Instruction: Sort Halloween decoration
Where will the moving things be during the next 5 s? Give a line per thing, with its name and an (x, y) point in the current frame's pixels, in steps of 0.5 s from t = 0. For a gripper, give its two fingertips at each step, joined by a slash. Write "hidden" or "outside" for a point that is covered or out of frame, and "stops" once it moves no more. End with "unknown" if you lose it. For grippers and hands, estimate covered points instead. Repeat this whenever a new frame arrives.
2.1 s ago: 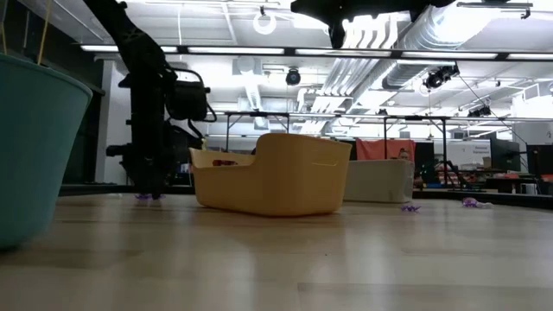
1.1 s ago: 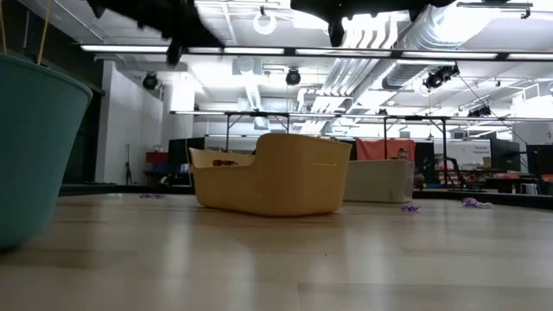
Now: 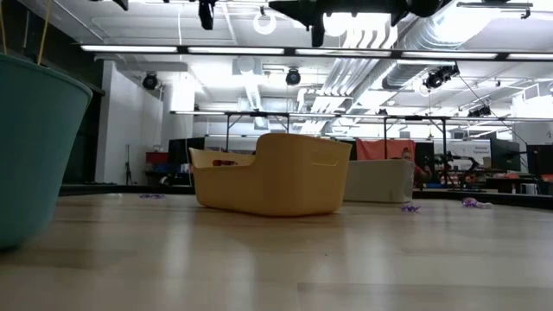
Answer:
purple toy spider: hidden hidden hidden hidden (348, 23) (385, 21) hidden hidden hidden hidden hidden
robot's left gripper: outside outside outside outside (213, 28)/(214, 18) (218, 43)/(219, 34) (218, 44)/(219, 35) (218, 44)/(219, 35) (218, 43)/(219, 35) (218, 43)/(219, 35) (223, 30)/(224, 21)
robot's right gripper: outside/(269, 5) outside outside outside (339, 26)/(339, 26) outside outside outside outside outside (390, 16)/(402, 49)

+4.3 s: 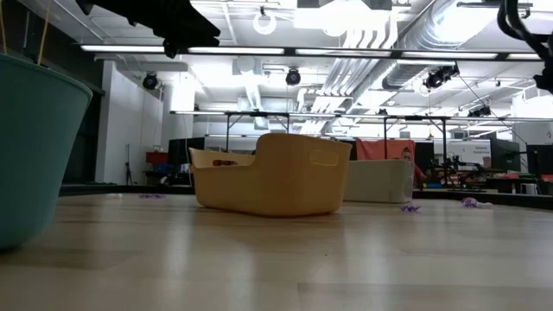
purple toy spider: (157, 196) (157, 196) (157, 196) (157, 196) (157, 196) (157, 196) (157, 196) (157, 196) (161, 188) (193, 118) (245, 2)
robot's left gripper: (218, 43)/(219, 35) (219, 42)/(220, 34) (228, 7)/outside outside outside (220, 63)/(224, 53) (155, 159)/(162, 157) (158, 190)/(161, 191) (161, 195)/(161, 196) (205, 111)/(205, 111) (243, 2)/(243, 2)
robot's right gripper: outside outside outside/(307, 23) outside outside outside (299, 9)/(299, 9) (299, 12)/(299, 12) (299, 12)/(299, 12) (299, 10)/(299, 10) outside

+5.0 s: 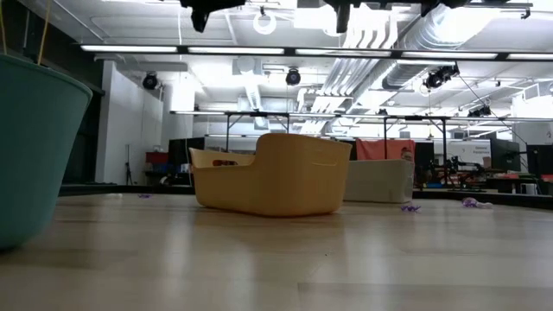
purple toy spider: (245, 2) hidden hidden hidden hidden (298, 14) hidden hidden hidden hidden hidden
robot's left gripper: (243, 2)/(243, 2) outside outside outside outside (216, 9)/outside (216, 29)/(219, 19) (218, 33)/(220, 23) (218, 33)/(220, 23) (219, 31)/(222, 20) (221, 13)/outside
robot's right gripper: outside outside outside/(266, 5) outside outside (298, 14)/(298, 14) outside outside outside outside (340, 2)/(341, 19)

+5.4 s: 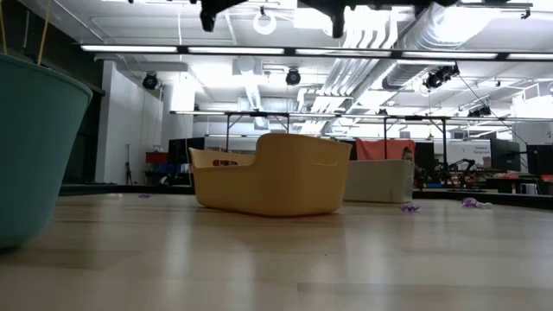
robot's left gripper: outside outside (251, 0)/(251, 0) (250, 5)/(250, 5) (249, 8)/(249, 7) (249, 9)/(249, 8) outside outside outside outside (242, 11)/(242, 10)
robot's right gripper: outside outside/(278, 3) (279, 2)/(279, 3) (383, 134)/(385, 139) (392, 190)/(406, 196) (402, 215)/(411, 215) (369, 138)/(369, 138) (291, 2)/(291, 2) outside outside outside

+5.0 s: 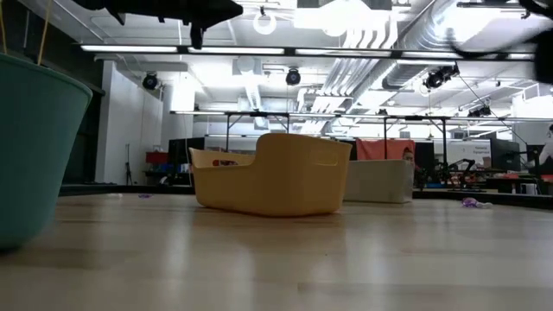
robot's left gripper: (242, 11)/(242, 10) (239, 16)/(239, 16) (239, 16)/(239, 16) (238, 14)/(238, 14) outside outside outside outside (171, 120)/(178, 118) (141, 180)/(155, 180) (136, 196)/(149, 198)
robot's right gripper: outside outside outside outside (314, 43)/(314, 44) outside outside outside outside (275, 9)/(275, 9) (274, 7)/(274, 7)

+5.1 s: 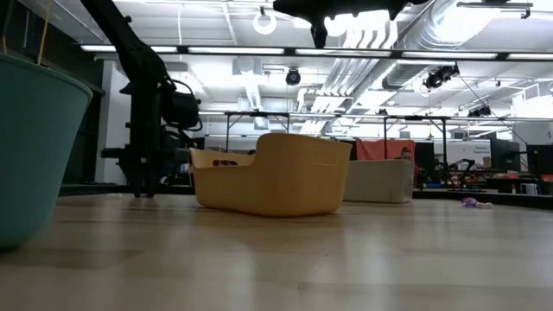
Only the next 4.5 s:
purple toy spider: (145, 196) (154, 195) (156, 195) (158, 195) (162, 195) (171, 194) stops
robot's left gripper: (139, 195)/(149, 196) (172, 153)/(172, 153) (160, 149)/(162, 149) (154, 193)/(165, 193) (159, 198)/(160, 198) (196, 126)/(196, 126) (171, 147)/(172, 147) (169, 180)/(180, 180) (166, 194)/(178, 195) (172, 163)/(180, 163)

